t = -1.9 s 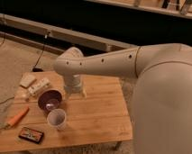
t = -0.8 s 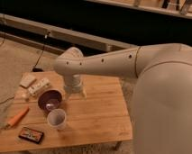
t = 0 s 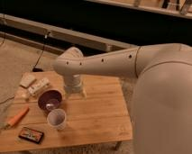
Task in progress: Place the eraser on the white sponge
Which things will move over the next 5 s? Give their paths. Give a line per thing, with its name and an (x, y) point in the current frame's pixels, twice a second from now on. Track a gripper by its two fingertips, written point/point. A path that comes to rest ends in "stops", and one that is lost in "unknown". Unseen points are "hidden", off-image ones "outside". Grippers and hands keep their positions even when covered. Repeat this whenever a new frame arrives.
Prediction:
robot's right gripper: (68, 101)/(87, 99) (68, 101)/(87, 99) (65, 100)/(84, 97) (40, 106)/(58, 96) (23, 122)/(40, 106) (28, 137)/(41, 119) (24, 148)/(36, 127) (24, 144)/(36, 124) (26, 144)/(38, 125) (28, 146)/(39, 127) (29, 144)/(39, 126)

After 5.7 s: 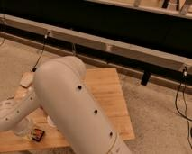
black eraser with orange label: (33, 134) (25, 124) (14, 104) hidden hidden (10, 72) (9, 72) (10, 72) (15, 70) (23, 71) (28, 72)
robot's right gripper: (31, 139)/(35, 132) (26, 127)/(27, 125) (14, 103)/(15, 101) (10, 88)/(11, 87) (13, 76)/(14, 75) (13, 73)/(14, 72) (13, 73)/(14, 72) (14, 71)/(15, 70) (18, 68)/(20, 67) (25, 70)/(26, 69) (29, 70)/(30, 70)

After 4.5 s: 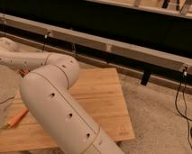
black eraser with orange label: (23, 71) (28, 72) (30, 72) (29, 73) (28, 74) (26, 76) (26, 78) (27, 80) (28, 81) stops
robot's right gripper: (25, 70)/(26, 69) (29, 70)/(30, 70) (31, 72)/(32, 71) (30, 72)/(31, 72) (28, 72)/(29, 72) (26, 74)/(27, 73) (27, 76)/(28, 75) (28, 78)/(29, 78) (29, 80)/(30, 79) stops

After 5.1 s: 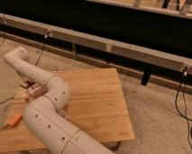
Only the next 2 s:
robot's right gripper: (30, 78)/(30, 78) (30, 77)/(30, 76) (28, 72)/(29, 72) (26, 73)/(27, 72) (26, 76)/(27, 75)

